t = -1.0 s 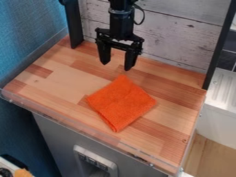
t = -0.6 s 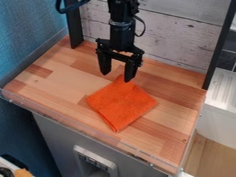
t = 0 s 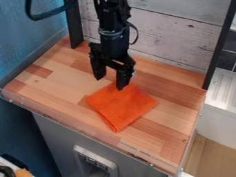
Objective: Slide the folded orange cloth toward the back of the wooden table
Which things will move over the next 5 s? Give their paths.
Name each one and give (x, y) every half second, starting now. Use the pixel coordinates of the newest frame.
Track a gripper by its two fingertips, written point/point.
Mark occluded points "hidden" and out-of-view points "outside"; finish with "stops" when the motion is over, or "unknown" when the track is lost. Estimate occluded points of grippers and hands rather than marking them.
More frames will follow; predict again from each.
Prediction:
folded orange cloth: (120, 102) (120, 102) (120, 102) (120, 102) (120, 102) (118, 101) (117, 99) (115, 94) (113, 90) (114, 88) (116, 85)
black robot gripper: (98, 79)/(119, 89) (100, 82)/(119, 93) (105, 88)/(118, 95) (109, 93)/(116, 97) (112, 97)/(115, 98) (111, 97)/(114, 99) (110, 96)/(113, 97) (108, 92)/(112, 93) (107, 87)/(111, 88) (109, 84)/(113, 85) (111, 81)/(115, 81)

